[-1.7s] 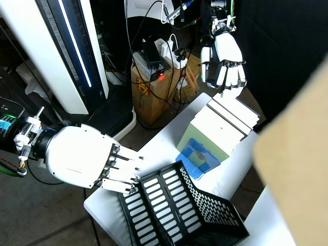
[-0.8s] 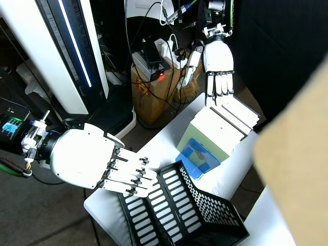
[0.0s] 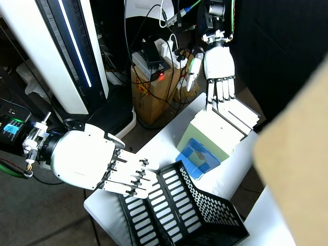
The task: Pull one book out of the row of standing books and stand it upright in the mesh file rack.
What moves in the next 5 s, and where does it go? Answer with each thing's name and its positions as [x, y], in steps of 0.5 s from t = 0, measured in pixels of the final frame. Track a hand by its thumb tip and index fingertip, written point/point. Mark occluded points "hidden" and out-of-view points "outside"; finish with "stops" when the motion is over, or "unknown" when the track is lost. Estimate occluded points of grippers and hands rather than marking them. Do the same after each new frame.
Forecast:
beige book: [215, 129] [212, 127] [210, 126] [202, 120] stops
left robot hand: [124, 146]/[158, 166] [124, 146]/[158, 166] [123, 146]/[157, 167] [123, 146]/[157, 167] [124, 145]/[158, 163] [131, 134]/[164, 146] [147, 120]/[177, 125] [162, 106]/[190, 105] [173, 95]/[200, 90] [177, 92]/[205, 84] [175, 97]/[204, 88]
right robot hand: [188, 91]/[209, 110] [183, 89]/[203, 107] [179, 88]/[198, 104] [166, 74]/[181, 96] [166, 71]/[181, 92] [178, 67]/[199, 87] [192, 66]/[215, 82] [207, 65]/[230, 78] [216, 64]/[240, 74] [217, 62]/[241, 72] [219, 60]/[243, 69]

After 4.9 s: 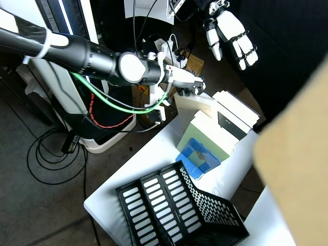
beige book: [200, 118] [201, 118] [201, 118] [201, 118] [201, 118] [202, 118] [195, 117] [194, 115] [193, 112] [189, 106] [184, 98]
left robot hand: [175, 96]/[204, 87] [176, 98]/[206, 90] [177, 100]/[208, 93] [177, 103]/[210, 96] [178, 105]/[210, 97] [178, 105]/[211, 97] [175, 106]/[198, 99] [173, 103]/[195, 97] [171, 98]/[194, 93] [167, 92]/[191, 86] [163, 85]/[186, 79]

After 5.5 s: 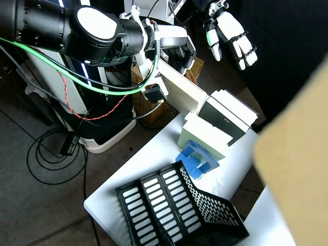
beige book: [178, 90] [175, 88] [171, 98] [165, 106] [163, 134] [173, 160] [182, 185] [184, 194] [186, 204] [188, 206] [188, 197]
left robot hand: [159, 79]/[182, 71] [159, 83]/[182, 74] [158, 93]/[182, 84] [150, 100]/[174, 91] [147, 127]/[175, 120] [157, 149]/[185, 143] [168, 170]/[197, 166] [172, 179]/[201, 178] [176, 188]/[205, 190] [179, 193]/[213, 198] [180, 191]/[227, 199]
right robot hand: [218, 60]/[243, 69] [217, 65]/[241, 75] [214, 71]/[238, 82] [215, 72]/[239, 84] [215, 72]/[239, 83] [215, 72]/[239, 82] [215, 71]/[238, 82] [214, 72]/[237, 83] [213, 72]/[236, 84] stops

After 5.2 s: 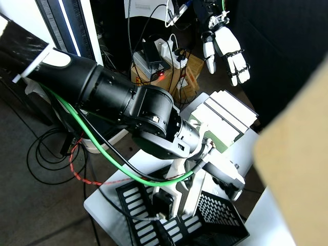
left robot hand: [180, 191]/[233, 199] [174, 178]/[237, 184] [162, 172]/[235, 170] [164, 167]/[234, 172] [174, 157]/[226, 164] [169, 141]/[219, 161] [153, 127]/[206, 167] [130, 100]/[178, 141] [114, 87]/[155, 121] [108, 93]/[144, 127] [107, 96]/[140, 128]
right robot hand: [212, 73]/[235, 86] [212, 73]/[234, 86] [211, 74]/[234, 86] [211, 74]/[233, 86] [210, 73]/[232, 86] [209, 73]/[232, 85] [209, 71]/[233, 82] [212, 65]/[240, 74] [217, 55]/[254, 61] [218, 45]/[263, 53] [217, 42]/[266, 51]

